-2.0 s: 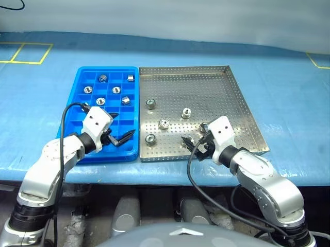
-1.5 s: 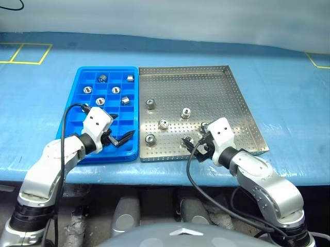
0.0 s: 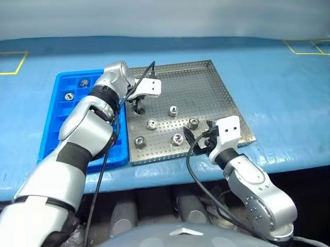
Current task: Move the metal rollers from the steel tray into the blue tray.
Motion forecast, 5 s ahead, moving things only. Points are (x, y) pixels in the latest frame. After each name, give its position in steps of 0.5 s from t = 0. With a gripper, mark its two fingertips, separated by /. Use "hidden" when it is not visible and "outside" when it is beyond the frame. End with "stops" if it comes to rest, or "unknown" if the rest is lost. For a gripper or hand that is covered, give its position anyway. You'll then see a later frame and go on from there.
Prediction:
metal roller: (139, 108) (136, 107) (133, 106) (133, 107) (133, 99) (121, 79) (75, 104) (77, 116) hidden hidden (70, 119)
metal roller: (152, 124) (150, 124) (148, 124) (149, 124) (148, 124) (150, 124) (160, 123) (158, 123) (159, 123) (157, 123) (154, 123)
metal roller: (140, 142) (138, 142) (137, 143) (137, 143) (136, 142) (138, 142) (147, 138) (146, 139) (146, 139) (145, 139) (142, 140)
metal roller: (173, 111) (171, 111) (169, 111) (170, 111) (169, 111) (171, 111) (182, 112) (180, 112) (181, 112) (179, 111) (176, 111)
metal roller: (177, 139) (176, 139) (174, 139) (175, 139) (174, 138) (176, 139) (185, 138) (184, 138) (185, 139) (183, 139) (179, 139)
left gripper: (139, 107)/(141, 114) (137, 105)/(135, 113) (134, 103)/(129, 111) (135, 103)/(133, 116) (135, 96)/(132, 104) (124, 73)/(126, 80) (76, 100)/(81, 104) (78, 113)/(84, 119) (82, 107)/(97, 115) (119, 107)/(132, 115) (146, 116)/(154, 125)
right gripper: (184, 127)/(207, 121) (185, 127)/(208, 121) (186, 127)/(209, 121) (186, 127)/(210, 121) (188, 127)/(212, 121) (179, 122)/(202, 117) (169, 123)/(192, 118) (169, 125)/(191, 120) (172, 126)/(194, 120) (174, 126)/(196, 121) (175, 128)/(198, 123)

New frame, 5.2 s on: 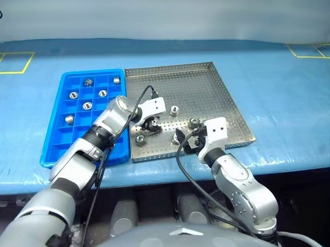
metal roller: (153, 123) (138, 112) (113, 90) (92, 111) (86, 124) (87, 130) (88, 133) (89, 134) hidden hidden hidden
left gripper: (157, 119)/(162, 130) (141, 108)/(146, 116) (117, 84)/(124, 90) (94, 106)/(102, 109) (87, 118)/(96, 121) (86, 120)/(100, 124) (106, 112)/(120, 124) (136, 105)/(142, 126) (142, 118)/(142, 137) (148, 130)/(141, 148) (144, 135)/(137, 148)

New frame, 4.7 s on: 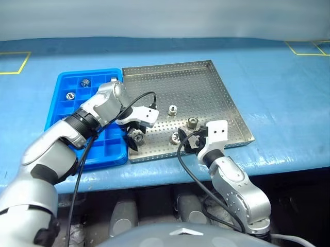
metal roller: hidden hidden (77, 140) (83, 137) (88, 133) (91, 131) (90, 132) (88, 133) stops
metal roller: (139, 139) (139, 140) (135, 115) (107, 126) (79, 136) (64, 142) (65, 144) (65, 145) stops
metal roller: (173, 110) (172, 110) (169, 110) (175, 111) (181, 112) (184, 112) (182, 112) (181, 111) (180, 111) (179, 110) (169, 107)
metal roller: (176, 138) (175, 138) (173, 138) (177, 139) (182, 140) (185, 141) (184, 140) (182, 139) stops
left gripper: (145, 133)/(137, 151) (143, 135)/(138, 146) (138, 111)/(138, 120) (110, 121)/(111, 129) (81, 130)/(85, 138) (70, 134)/(77, 140) (93, 125)/(105, 133) (115, 116)/(132, 125) (131, 113)/(152, 125) (138, 120)/(157, 134) (135, 124)/(153, 138)
right gripper: (178, 128)/(201, 126) (179, 128)/(202, 126) (178, 128)/(201, 126) (172, 129)/(194, 125) (165, 130)/(187, 124) (162, 129)/(183, 123) (165, 120)/(185, 115) (168, 111)/(187, 108) (168, 106)/(185, 104) (171, 109)/(184, 106) (164, 109)/(175, 104)

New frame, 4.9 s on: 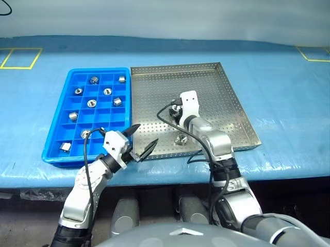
metal roller: (73, 116) (77, 114) (80, 112) (80, 112) (82, 111) (91, 108) (106, 102) hidden (127, 96) stops
metal roller: (86, 134) (90, 133) (91, 131) (92, 131) (94, 130) (101, 127) (115, 122) (128, 118) (133, 117) stops
metal roller: (65, 147) (68, 144) (71, 142) hidden (74, 140) (81, 136) (94, 129) (108, 124) (113, 121) stops
metal roller: (176, 109) (144, 103) (126, 99) (115, 90) (114, 93) (118, 101) (126, 101) (127, 93) (132, 88) (143, 95) (150, 102)
metal roller: hidden (204, 127) (205, 128) (206, 128) (207, 129) (214, 132) (228, 139) (242, 148) (247, 151) stops
metal roller: (181, 139) hidden hidden hidden hidden hidden hidden (222, 155) hidden hidden hidden
left gripper: (140, 124)/(158, 138) (113, 126)/(134, 138) (102, 127)/(123, 139) (104, 125)/(128, 136) (79, 118)/(105, 123) (48, 119)/(79, 119) (36, 127)/(69, 124) (37, 128)/(71, 124) (44, 125)/(76, 122) (49, 124)/(80, 122) (50, 124)/(81, 122)
right gripper: (170, 110)/(181, 105) (139, 105)/(149, 99) (120, 102)/(131, 95) (107, 94)/(121, 86) (106, 97)/(121, 89) (112, 105)/(124, 98) (121, 106)/(131, 98) (122, 97)/(133, 90) (127, 93)/(138, 85) (138, 99)/(148, 92) (145, 104)/(156, 97)

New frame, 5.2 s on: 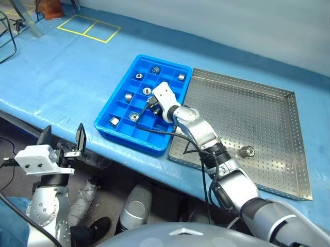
metal roller: (128, 97) (128, 97) (102, 106) (87, 112) (85, 113) (84, 113) (82, 114) (87, 112) (98, 107) stops
metal roller: (134, 117) (134, 117) (111, 125) hidden hidden hidden hidden (97, 131) (107, 126) stops
metal roller: (114, 121) (114, 121) hidden (78, 141) (75, 143) (75, 143) (73, 144) hidden (87, 135) stops
metal roller: (153, 103) (154, 107) (131, 110) (116, 114) (114, 115) (113, 115) (112, 116) (116, 114) (126, 111) stops
metal roller: (247, 152) (247, 152) (225, 137) (211, 131) (209, 130) (208, 131) (204, 121) (153, 104) (125, 114) (126, 125) (123, 133)
metal roller: hidden hidden (197, 146) (190, 144) (188, 144) (188, 143) (187, 143) (190, 145) hidden hidden hidden
left gripper: (51, 125)/(81, 123) (57, 116)/(87, 116) (82, 109)/(109, 111) (108, 104)/(132, 113) (112, 103)/(136, 113) (115, 104)/(138, 113) (117, 116)/(138, 125) (90, 128)/(114, 136) (76, 137)/(103, 143) stops
right gripper: (147, 105)/(158, 98) (155, 98)/(170, 91) (204, 129)/(217, 121) (199, 134)/(213, 126) (204, 131)/(216, 126) (202, 130)/(214, 127) (198, 121)/(210, 117) (147, 107)/(158, 100) (118, 119)/(130, 111) (116, 129)/(130, 120) (111, 137)/(127, 126)

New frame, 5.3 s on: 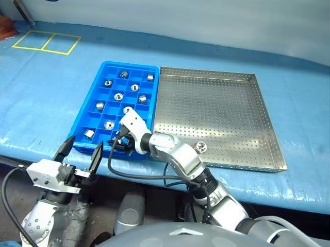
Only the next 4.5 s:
metal roller: (100, 106) (89, 111) (78, 116) (73, 118) (76, 117) (81, 115) (86, 112) (90, 110) (91, 110) (86, 112)
metal roller: (109, 125) hidden (87, 136) (87, 137) (89, 136) (93, 133) (97, 131) (101, 129) (101, 129) hidden
metal roller: (89, 134) (79, 139) (69, 147) (66, 149) (68, 147) (72, 144) (77, 141) (80, 139) (81, 139) hidden
metal roller: (128, 111) (118, 113) (108, 117) (104, 118) (107, 117) (111, 116) (115, 114) (119, 113) (120, 112) (115, 114)
metal roller: (122, 138) hidden hidden hidden hidden hidden (111, 144) (113, 143) (114, 142) (110, 144)
metal roller: (201, 147) (193, 144) (185, 142) (183, 141) (171, 132) (150, 117) (130, 107) (128, 119) (128, 124) (126, 126)
left gripper: (75, 135)/(102, 141) (109, 121)/(132, 132) (134, 116)/(152, 131) (141, 118)/(158, 134) (130, 123)/(148, 138) (112, 131)/(131, 144) (96, 139)/(118, 151) (100, 137)/(121, 149) (103, 132)/(125, 145) (108, 113)/(130, 126)
right gripper: (108, 142)/(126, 130) (161, 134)/(178, 126) (184, 136)/(200, 127) (178, 143)/(192, 132) (163, 136)/(175, 125) (143, 122)/(155, 112) (125, 112)/(136, 103) (122, 123)/(134, 115) (128, 124)/(141, 114) (156, 117)/(173, 108)

